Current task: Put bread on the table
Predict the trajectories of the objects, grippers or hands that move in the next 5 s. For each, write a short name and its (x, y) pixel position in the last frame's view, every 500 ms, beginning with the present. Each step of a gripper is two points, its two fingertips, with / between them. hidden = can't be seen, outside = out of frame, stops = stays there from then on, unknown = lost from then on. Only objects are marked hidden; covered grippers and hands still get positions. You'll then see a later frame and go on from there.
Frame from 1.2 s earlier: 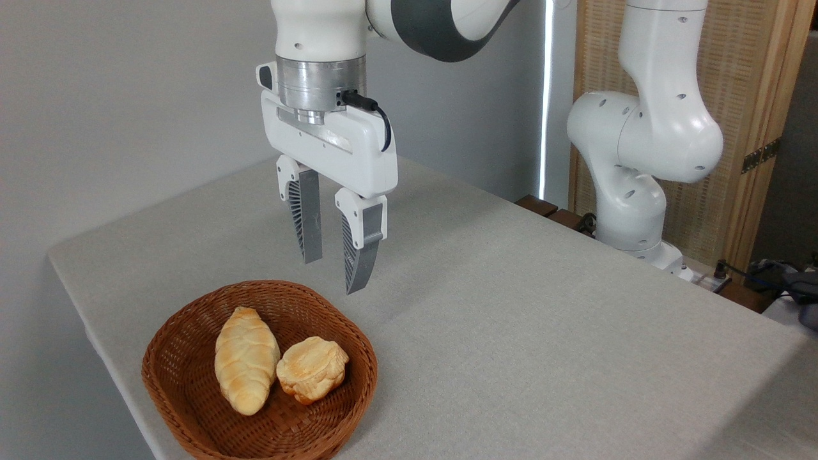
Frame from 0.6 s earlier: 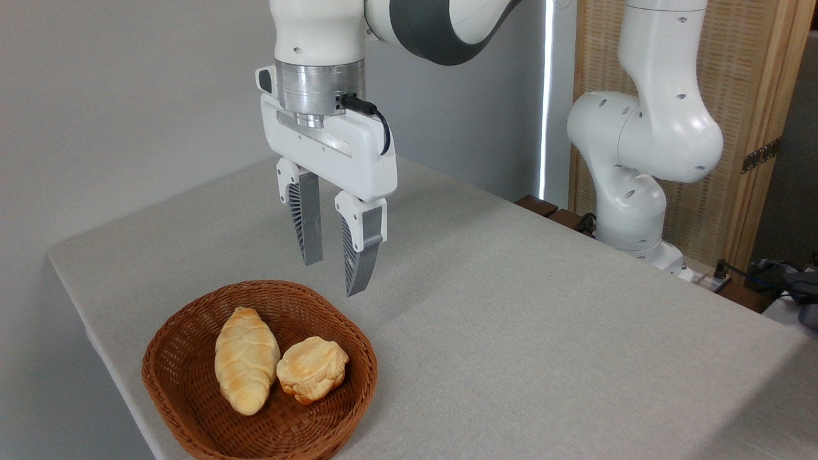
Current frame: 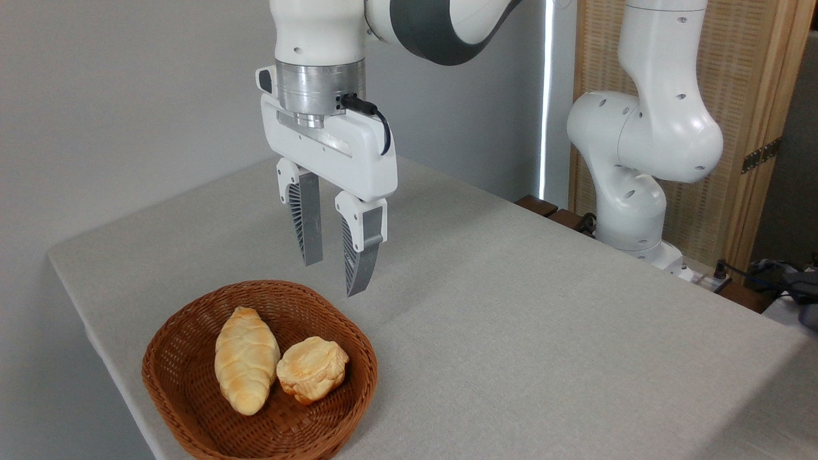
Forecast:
round bread roll: (312, 369) (312, 369) (312, 369) (312, 369) (312, 369) (312, 369) (312, 369) (312, 371) (311, 372) (304, 348) (313, 312)
robot gripper: (313, 263)/(354, 294) (314, 264)/(355, 295) (314, 264)/(355, 295) (312, 263)/(353, 294) (306, 288)/(342, 318) (303, 319)/(334, 350) (300, 350)/(329, 381) (302, 353)/(327, 383) (302, 356)/(323, 379) (294, 332)/(316, 352) (300, 295)/(325, 313)

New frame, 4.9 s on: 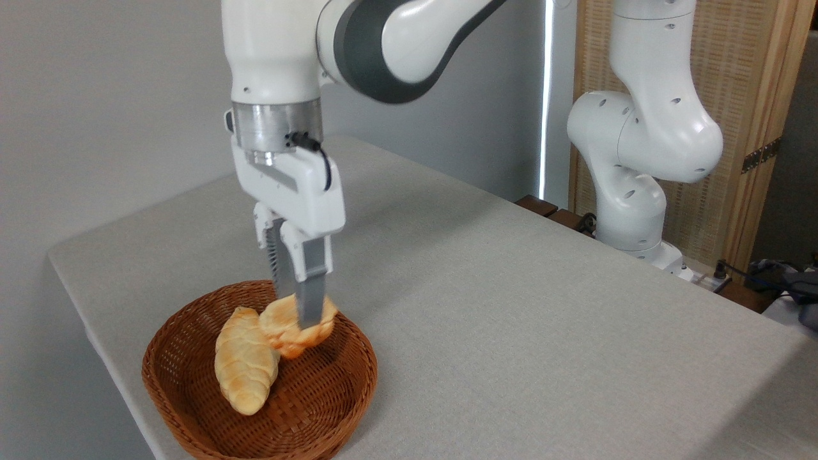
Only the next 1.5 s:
round bread roll: (298, 325) (373, 290) (396, 288) (402, 301)
robot gripper: (286, 307)/(309, 326) (360, 275)/(387, 293) (382, 275)/(411, 295) (374, 278)/(408, 303)

